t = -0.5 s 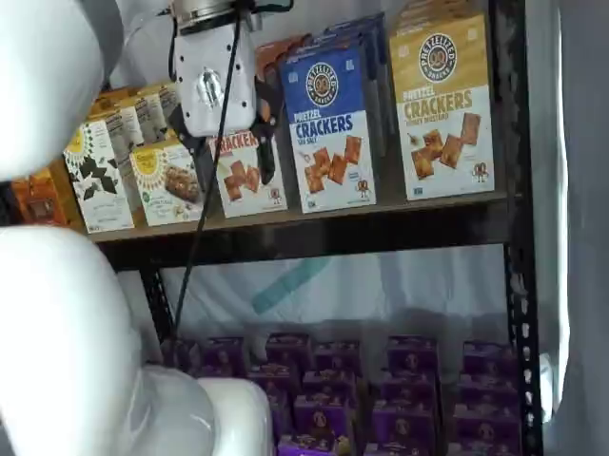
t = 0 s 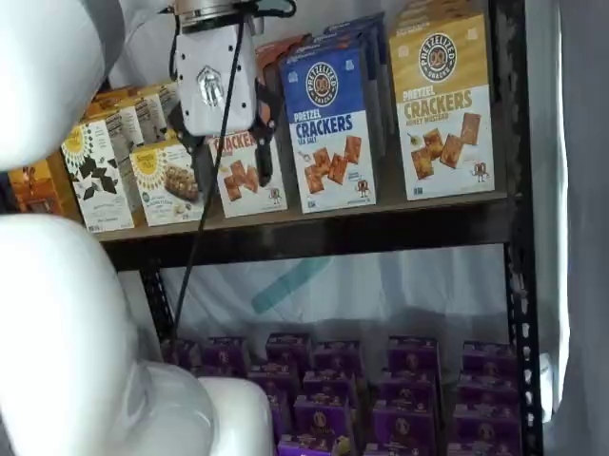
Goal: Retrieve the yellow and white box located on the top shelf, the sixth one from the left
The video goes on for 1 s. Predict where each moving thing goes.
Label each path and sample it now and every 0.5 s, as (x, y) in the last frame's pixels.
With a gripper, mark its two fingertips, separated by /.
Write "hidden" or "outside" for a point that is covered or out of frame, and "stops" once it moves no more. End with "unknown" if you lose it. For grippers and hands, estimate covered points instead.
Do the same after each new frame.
robot gripper: (205, 195)/(264, 185) (246, 174)/(306, 161) (292, 142)/(354, 125)

